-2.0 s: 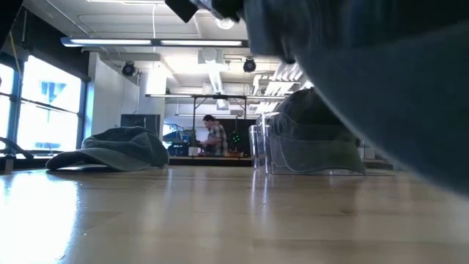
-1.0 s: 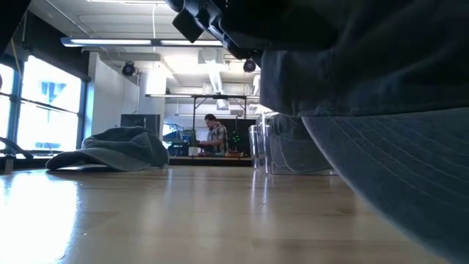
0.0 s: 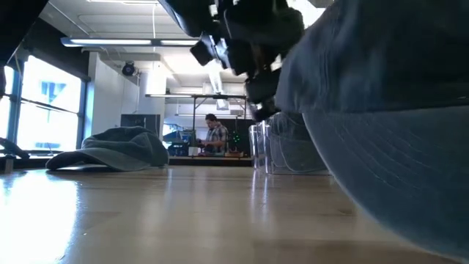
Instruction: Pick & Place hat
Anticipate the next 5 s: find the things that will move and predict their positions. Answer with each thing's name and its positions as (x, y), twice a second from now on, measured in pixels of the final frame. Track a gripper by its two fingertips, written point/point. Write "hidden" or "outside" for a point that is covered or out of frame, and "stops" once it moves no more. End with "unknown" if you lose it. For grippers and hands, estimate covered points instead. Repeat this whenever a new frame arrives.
dark gray baseball cap: (399, 106) (388, 51) (381, 7) (326, 27) (292, 46) (290, 67) (292, 89) (295, 111) (296, 115) stops
robot's left gripper: (299, 77)/(292, 33) (284, 44)/(282, 10) (264, 28)/outside (238, 40)/(239, 19) (240, 42)/(240, 25) (241, 45)/(243, 32) (241, 47)/(243, 37) (242, 46)/(245, 35) (263, 69)/(267, 61) (274, 87)/(280, 81) (282, 94)/(288, 91)
robot's right gripper: outside/(409, 11) outside outside outside (285, 35)/(285, 35) (290, 51)/(289, 51) (292, 80)/(292, 80) (296, 101)/(296, 101) (301, 108)/(301, 108) (300, 105)/(299, 105) (299, 104)/(299, 104)

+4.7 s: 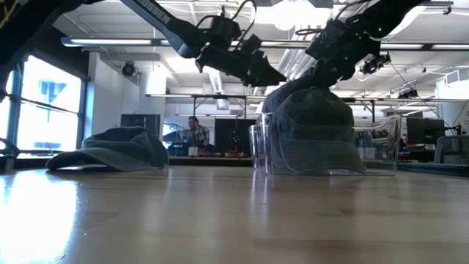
dark gray baseball cap: (296, 117) (296, 120) (296, 120) (297, 119) (297, 122) (298, 126) (298, 128) stops
robot's left gripper: (280, 88)/(286, 83) (282, 97)/(286, 95) (286, 94)/(286, 94) (286, 93)/(286, 93) (282, 91)/(282, 90) (268, 103)/(272, 101) (263, 107)/(268, 104) (264, 116)/(266, 115) (263, 103)/(264, 102) (262, 111)/(264, 109) (259, 104)/(259, 104)
robot's right gripper: (298, 104)/(298, 104) (299, 104)/(299, 104) (301, 90)/(299, 94) (331, 112)/(324, 111) (321, 112)/(320, 112) (315, 116)/(314, 117) (322, 116)/(324, 121) (319, 116)/(324, 121) (323, 109)/(329, 114) (299, 105)/(304, 111) (301, 98)/(306, 104)

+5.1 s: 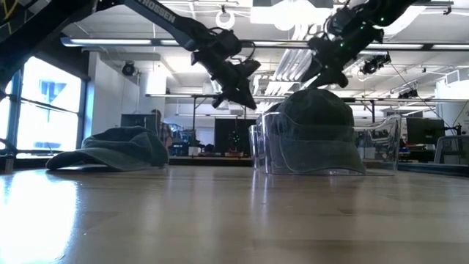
dark gray baseball cap: (114, 150) (114, 150) (114, 150) (114, 150) (114, 150) (114, 150) (114, 153) (118, 145) (154, 99) (201, 92) (214, 134)
robot's left gripper: (255, 108)/(255, 108) (269, 120)/(269, 120) (261, 106)/(261, 106) (209, 101)/(209, 101) (129, 103)/(130, 103) (108, 113)/(119, 120) (107, 142)/(108, 145) (118, 136)/(118, 136) (135, 26)/(135, 26) (191, 9)/(191, 9) (178, 63)/(174, 43)
robot's right gripper: (302, 93)/(308, 99) (299, 84)/(303, 92) (304, 79)/(309, 86) (304, 80)/(307, 86) (304, 85)/(304, 96) (302, 63)/(303, 75) (301, 13)/(300, 32) outside/(303, 4) outside/(311, 16) outside/(320, 23) outside/(326, 16)

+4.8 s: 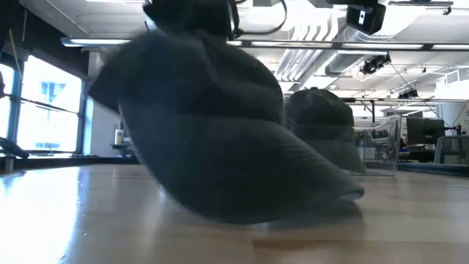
dark gray baseball cap: (213, 128) (216, 142) (244, 150) (283, 145) (285, 132) (284, 128) (281, 132) (278, 124) (256, 124) (254, 127) (266, 115)
robot's left gripper: (175, 36)/(174, 34) (140, 115)/(132, 76) (152, 132)/(152, 89) (230, 100)/(235, 85) (247, 13)/(247, 12) (230, 29)/(230, 29) (226, 41)/(226, 41) (212, 31)/(212, 31) (197, 67)/(178, 14) (193, 74)/(182, 49) (240, 41)/(239, 40)
robot's right gripper: outside/(326, 16) outside/(326, 17) outside/(324, 18) outside/(318, 19) (326, 12)/(314, 41) (308, 75)/(285, 104) (288, 63)/(267, 93) (351, 25)/(333, 46) (333, 34)/(330, 37) (315, 85)/(313, 89) (413, 63)/(391, 107)

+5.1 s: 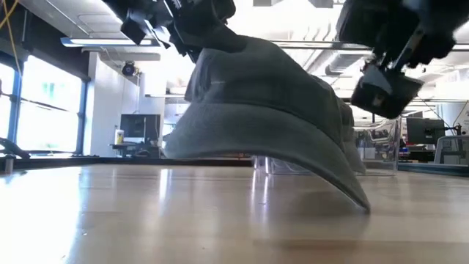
dark gray baseball cap: (267, 111) (269, 111) (280, 120) (377, 88) (363, 81) (326, 59) (322, 33) (313, 73) (328, 78) (348, 74) (351, 87)
robot's left gripper: (240, 45)/(240, 44) (240, 42)/(240, 41) (244, 52)/(244, 51) (255, 23)/outside (290, 48)/outside outside outside outside outside outside (274, 53)/(259, 8)
robot's right gripper: (433, 58)/(397, 112) (294, 90)/(290, 109) (319, 76)/(315, 82) outside outside outside outside outside/(348, 53) outside/(401, 106) outside (422, 101)/(420, 102)

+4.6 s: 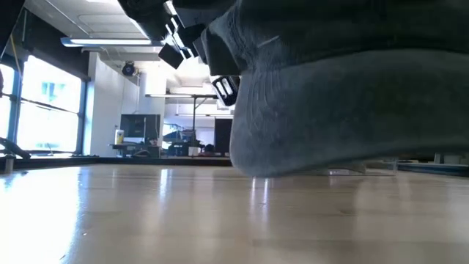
dark gray baseball cap: (352, 73) (350, 90) (349, 107) (347, 120) (343, 115) (346, 120) (351, 121) (359, 116) (355, 110) (353, 114) (357, 115)
robot's left gripper: (232, 0)/outside (280, 59)/(264, 6) (257, 16)/(255, 10) (264, 15)/(263, 13) (290, 54)/(289, 52) (271, 74)/(265, 46) (302, 23)/outside (274, 13)/(273, 10) (273, 12)/(273, 12) (276, 17)/(276, 17) (272, 24)/(272, 24)
robot's right gripper: outside (408, 105)/(405, 106) (463, 62)/(458, 65) outside/(423, 61) (340, 51)/(316, 106) (348, 42)/(331, 78) (367, 36)/(365, 40) outside/(424, 2) outside/(344, 60) (343, 15)/(311, 69) (367, 27)/(334, 78)

